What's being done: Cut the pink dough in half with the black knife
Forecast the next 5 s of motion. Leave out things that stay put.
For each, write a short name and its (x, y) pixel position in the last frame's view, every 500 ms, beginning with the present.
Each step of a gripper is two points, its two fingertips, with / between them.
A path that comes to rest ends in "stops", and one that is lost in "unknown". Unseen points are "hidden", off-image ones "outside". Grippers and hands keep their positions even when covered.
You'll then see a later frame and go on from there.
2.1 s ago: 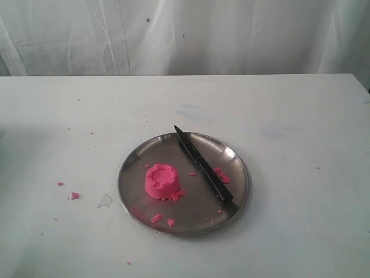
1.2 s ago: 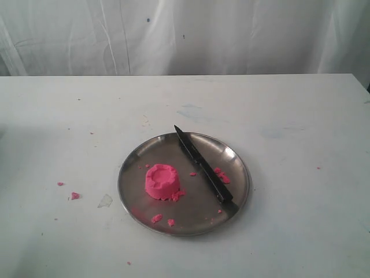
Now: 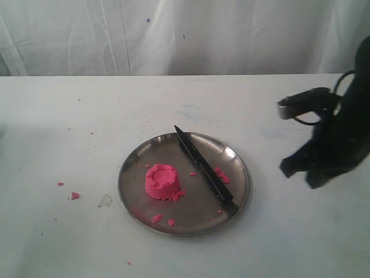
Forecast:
black knife: (203, 164) (203, 164) (203, 164) (203, 164) (203, 164) (203, 164) (203, 164) (207, 175) (226, 189) (227, 195) (227, 195)
robot's right gripper: (305, 187)/(305, 187) (229, 163)/(229, 163) (207, 148)/(207, 148) (196, 163)/(197, 163) (220, 162)/(220, 162) (207, 197)/(227, 182) (213, 200)/(228, 189) (217, 198)/(227, 189) (256, 218)/(268, 208) (250, 229)/(268, 213) (272, 146)/(292, 132)

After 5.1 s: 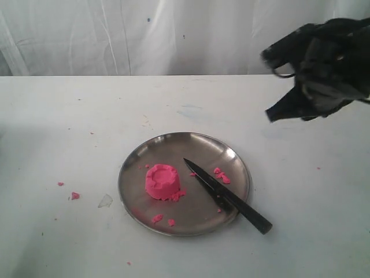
black knife: (227, 195) (227, 195) (227, 195) (227, 195) (227, 195) (227, 195) (227, 195) (227, 195) (225, 190) (224, 177) (228, 146)
robot's right gripper: (300, 117)/(321, 108) (264, 135)/(265, 135) (234, 182)/(246, 187) (243, 206)/(256, 209) (235, 226)/(249, 230) (234, 229)/(247, 232) (236, 222)/(249, 224) (238, 222)/(247, 224) (239, 222)/(246, 224) (239, 199)/(245, 200) (247, 172)/(255, 170)

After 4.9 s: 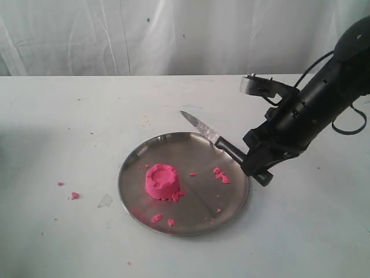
black knife: (226, 148) (235, 145) (241, 153) (235, 148) (231, 138) (233, 138) (234, 136) (234, 132) (233, 129) (232, 128) (225, 152)
pink dough: (162, 181) (162, 181) (162, 181) (162, 181) (162, 181) (162, 181) (162, 181) (162, 181) (164, 181) (171, 177) (173, 177)
robot's left gripper: outside outside outside outside outside (71, 133)/(72, 134) (121, 200)/(122, 202) (139, 194)/(140, 196) (144, 193)/(145, 195) (149, 183)/(150, 185) (147, 156)/(148, 158)
robot's right gripper: (242, 174)/(250, 173) (259, 171)/(268, 165) (266, 186)/(275, 180) (254, 178)/(263, 172) (248, 169)/(258, 164) (252, 172)/(262, 166) (255, 170)/(264, 164) (254, 166)/(264, 161) (252, 162)/(261, 157) (251, 161)/(261, 156) (242, 182)/(251, 178)

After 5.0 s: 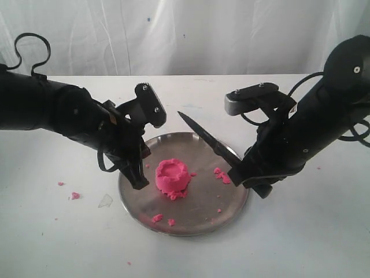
black knife: (224, 154) (205, 176) (203, 181) stops
robot's left gripper: (147, 154)/(148, 156) (141, 124)/(142, 126) (146, 131)/(147, 132) (144, 135)/(146, 136) (165, 138)/(166, 139) (166, 152)/(167, 153) (164, 153)/(165, 154) (163, 155)/(165, 156) (159, 158)/(160, 159) (157, 158)/(159, 159) (158, 145)/(159, 146)
robot's right gripper: (242, 183)/(251, 179) (226, 202)/(233, 195) (228, 208)/(234, 200) stops

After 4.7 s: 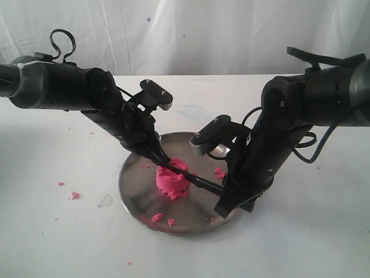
robot's left gripper: (157, 151)/(159, 152) (158, 145)/(159, 146) (157, 145)/(159, 146) (153, 155)/(154, 157) (153, 160)/(154, 161) (152, 155)/(154, 156) (151, 156)/(153, 157) (152, 159)/(153, 160) (151, 160)/(152, 161) (150, 158)/(151, 159) (151, 155)/(153, 156)

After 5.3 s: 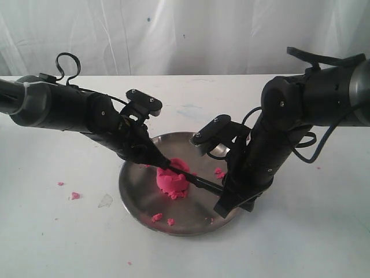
black knife: (203, 183) (203, 183) (202, 184) (202, 185) (202, 188) (201, 193) (202, 195) (203, 199) stops
robot's left gripper: (152, 156)/(154, 157) (161, 157)/(163, 158) (161, 162)/(163, 163) (161, 163)/(163, 164) (161, 163)/(163, 163) (161, 162)/(163, 163) (161, 163)/(162, 163) (160, 162)/(162, 163) (146, 140)/(147, 140) (127, 150)/(129, 150) (111, 107)/(113, 107)
robot's right gripper: (228, 207)/(234, 199) (227, 206)/(233, 198) (227, 206)/(233, 198) (227, 206)/(233, 198) (226, 213)/(232, 205) (225, 220)/(231, 213) (228, 231)/(235, 223) stops

